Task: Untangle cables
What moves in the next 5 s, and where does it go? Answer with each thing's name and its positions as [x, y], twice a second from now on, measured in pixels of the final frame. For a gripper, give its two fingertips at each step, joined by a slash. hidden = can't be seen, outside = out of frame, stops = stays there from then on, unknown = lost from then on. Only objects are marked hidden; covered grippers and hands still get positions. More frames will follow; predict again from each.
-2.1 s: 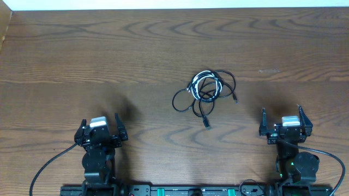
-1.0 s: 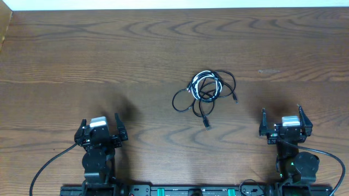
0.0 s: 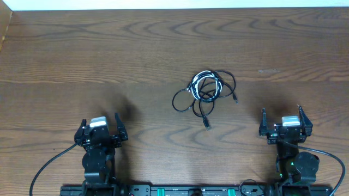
robot's left gripper: [86, 120]/[116, 115] [85, 118]/[115, 113] [78, 108]/[111, 102] [75, 93]/[113, 94] [70, 40]/[114, 47] [58, 57]/[113, 79] [60, 59]/[115, 83] [62, 60]/[115, 83] [67, 59]/[113, 74] [93, 36]/[129, 44] [99, 30]/[134, 39]
robot's right gripper: [263, 111]/[295, 107] [263, 111]/[295, 107] [266, 107]/[300, 105] [280, 106]/[325, 105] [300, 104]/outside [256, 126]/[312, 103] [314, 70]/outside [310, 88]/[348, 51] [300, 22]/[348, 9] [281, 28]/[323, 21] [236, 38]/[268, 24]

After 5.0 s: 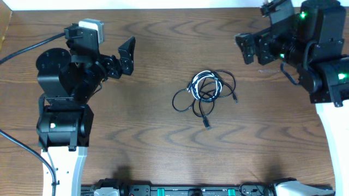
black cable: [206, 94] [206, 94] [206, 94] [206, 94] [206, 94] [206, 94] [206, 94] [205, 94] [200, 90] [193, 79] [196, 69]
white cable: [206, 85] [206, 85] [206, 85] [206, 85] [206, 85] [206, 85] [205, 85] [204, 85] [201, 81] [197, 72] [196, 60]
robot's left gripper: [99, 30]/[134, 39] [115, 41]/[143, 46] [142, 50]/[167, 57] [153, 51]/[177, 62] [152, 49]/[177, 60] [151, 46]/[177, 57] [150, 45]/[176, 57] [150, 46]/[176, 57] [150, 46]/[176, 57] [144, 45]/[171, 55] [140, 45]/[168, 54]
robot's right gripper: [236, 38]/[268, 24] [227, 47]/[257, 37] [223, 51]/[249, 43] [211, 66]/[231, 60] [208, 75]/[227, 69] [211, 83]/[225, 70] [213, 86]/[222, 78] [214, 87]/[220, 81] [214, 78]/[214, 78] [210, 71]/[210, 71] [203, 57]/[203, 57]

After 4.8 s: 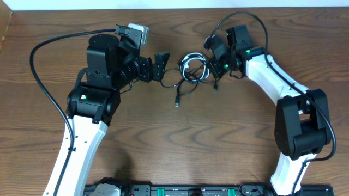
black cable: [191, 75] [204, 60] [195, 67] [201, 82] [206, 94] stops
white cable: [195, 68] [197, 49] [192, 55] [196, 75] [200, 91] stops
robot's left gripper: [140, 45]/[168, 54] [140, 41]/[168, 51] [143, 39]/[170, 49] [162, 38]/[186, 50] [164, 38]/[188, 50] [157, 39]/[184, 55] [155, 41]/[182, 59] [151, 43]/[179, 62] stops
robot's right gripper: [206, 64]/[206, 64] [199, 48]/[199, 48] [200, 41]/[200, 41] [197, 38]/[197, 38] [200, 49]/[216, 36] [195, 61]/[210, 51] [194, 73]/[207, 63] [198, 85]/[209, 73] [210, 90]/[219, 80] [204, 95]/[211, 87] [203, 86]/[213, 78]

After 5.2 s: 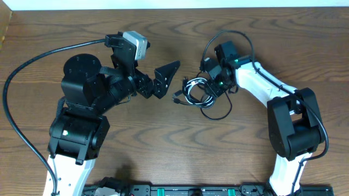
black cable: [204, 94] [201, 94] [202, 73] [200, 59] [198, 45] [194, 34] [193, 30] [194, 31] [196, 34] [199, 37] [193, 49]
white cable: [200, 92] [197, 90] [196, 70] [196, 56] [196, 43] [193, 33] [191, 28] [192, 29] [195, 32] [197, 33] [191, 42]
robot's left gripper: [151, 43]/[179, 62] [151, 42]/[179, 61] [153, 41]/[181, 56] [152, 40]/[179, 53] [155, 43]/[181, 55] [162, 47]/[187, 59] [164, 44]/[190, 57] [178, 42]/[200, 62] [188, 46]/[196, 55] [188, 48]/[189, 49] [185, 50]/[186, 50]
robot's right gripper: [207, 92]/[213, 88] [207, 84]/[207, 84] [204, 63]/[204, 63] [209, 47]/[209, 47] [210, 38]/[210, 38] [205, 28]/[205, 28] [205, 23]/[205, 23] [205, 26]/[205, 26] [208, 31]/[208, 31] [210, 34]/[210, 34] [208, 45]/[236, 26]

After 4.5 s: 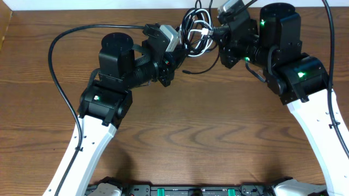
black cable: [199, 37] [193, 49] [188, 60] [182, 69] [176, 71] [174, 71] [176, 70] [177, 71] [178, 71] [177, 72] [175, 77]
white cable: [197, 33] [191, 42] [186, 50] [180, 57] [175, 59] [172, 59] [173, 58] [174, 57] [175, 57] [172, 60] [171, 66]
robot's left gripper: [188, 48]/[189, 49] [185, 50]/[186, 50] [181, 50]/[182, 51] [173, 50]/[174, 51] [170, 52]/[171, 53] [166, 52]/[167, 53] [172, 52]/[173, 53] [174, 48]/[175, 49] [174, 49]/[175, 49] [176, 50]/[178, 51] [172, 48]/[173, 49]
robot's right gripper: [210, 34]/[210, 34] [208, 45]/[236, 26] [212, 46]/[241, 28] [203, 45]/[224, 30] [195, 45]/[212, 31] [192, 43]/[204, 35] [178, 47]/[187, 43] [179, 44]/[187, 42] [181, 42]/[189, 40] [186, 39]/[186, 39] [192, 43]/[192, 43]

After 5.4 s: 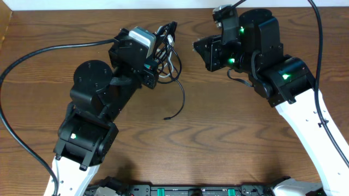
black cable: [168, 62] [173, 65] [177, 69] [179, 71] [178, 70] [175, 69] [176, 70] [178, 73] [178, 72] [178, 66] [177, 55]
white cable: [164, 54] [168, 58] [172, 62] [174, 64] [173, 64] [171, 63] [172, 64] [174, 67] [175, 65] [173, 59] [169, 50]
robot's left gripper: [158, 36]/[159, 37] [156, 29]/[158, 29] [169, 33]/[170, 34] [173, 40]/[174, 41] [170, 39]/[172, 40] [169, 39]/[170, 40] [167, 39]/[169, 40] [171, 42]/[172, 43] [173, 42]/[174, 42] [159, 34]/[160, 35] [138, 30]/[139, 31]
robot's right gripper: [195, 46]/[198, 45] [199, 44]/[202, 43] [189, 45]/[209, 35] [186, 44]/[198, 35] [179, 51]/[191, 35] [192, 50]/[201, 35] [189, 58]/[195, 35] [189, 54]/[192, 35] [190, 44]/[190, 44] [208, 43]/[208, 43] [216, 44]/[216, 44]

